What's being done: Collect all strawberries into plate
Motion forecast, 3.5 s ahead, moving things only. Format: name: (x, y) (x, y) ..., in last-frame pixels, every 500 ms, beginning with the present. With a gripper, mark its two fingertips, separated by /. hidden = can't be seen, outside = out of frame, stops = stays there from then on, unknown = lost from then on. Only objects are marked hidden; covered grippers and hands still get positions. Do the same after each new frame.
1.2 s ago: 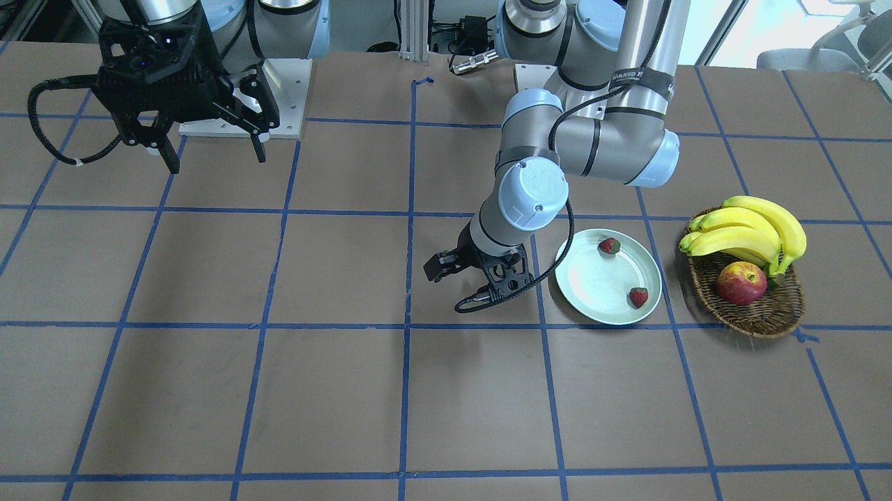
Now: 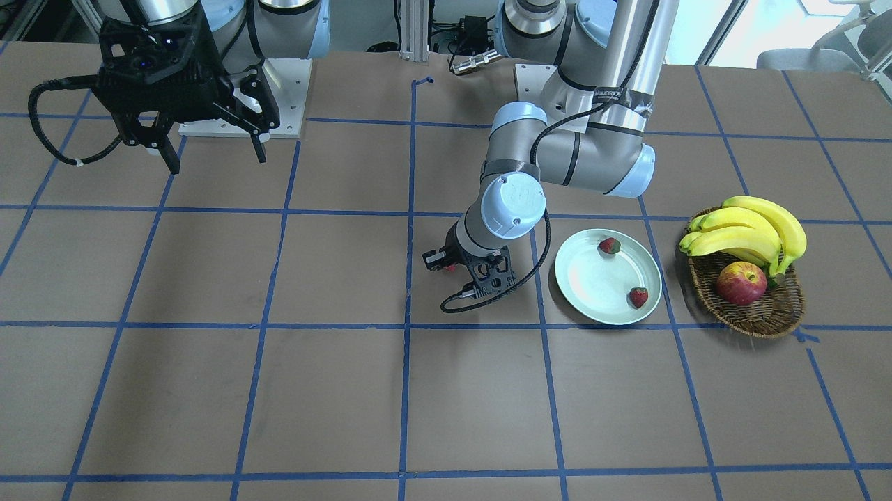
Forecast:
red strawberry: (452, 266) (492, 281) (538, 288) (583, 293) (622, 298) stops
robot's left gripper: (454, 259)/(437, 265) (488, 276)/(473, 281) (582, 290)/(565, 295) (609, 286)/(593, 290) (626, 285)/(589, 295) (643, 284)/(589, 296) (651, 247)/(590, 255) (670, 177)/(605, 183)

